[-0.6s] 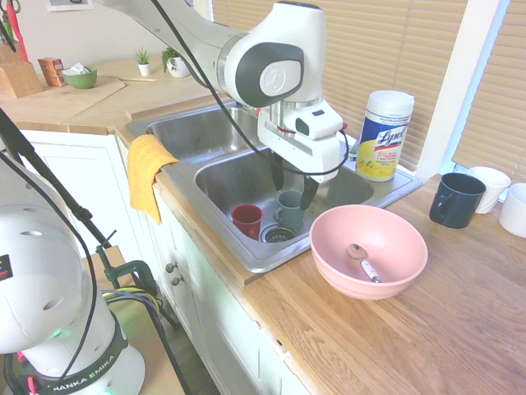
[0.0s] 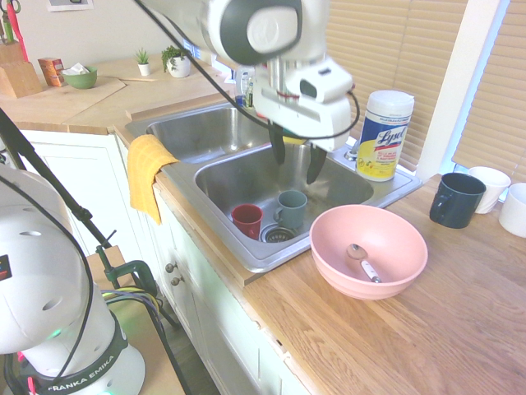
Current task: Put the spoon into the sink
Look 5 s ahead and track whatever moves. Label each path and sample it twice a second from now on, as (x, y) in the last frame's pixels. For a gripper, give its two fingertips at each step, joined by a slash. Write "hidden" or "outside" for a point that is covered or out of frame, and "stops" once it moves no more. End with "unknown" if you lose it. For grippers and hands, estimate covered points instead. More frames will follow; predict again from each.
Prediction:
spoon with white handle: (363, 263) (363, 263) (363, 263) (366, 264) (365, 264) (366, 264) (366, 264) (367, 261) (352, 234) (318, 193) (290, 180)
gripper: (315, 180)/(287, 161) (355, 206)/(320, 179) (402, 251)/(358, 229) (399, 281)/(352, 261) (397, 283)/(350, 264) (387, 278)/(354, 265) (372, 276)/(359, 271) (368, 272)/(366, 271) (368, 242)/(367, 242) (316, 186)/(315, 185) (294, 182)/(294, 182)

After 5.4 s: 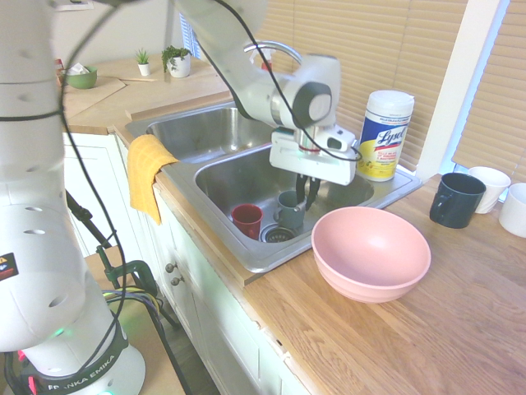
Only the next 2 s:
spoon with white handle: (306, 201) (318, 215) (317, 223) hidden hidden
gripper: (308, 203)/(308, 203) (319, 218)/(318, 218) (317, 226)/(316, 226) (316, 228)/(315, 228) (320, 228)/(315, 226)

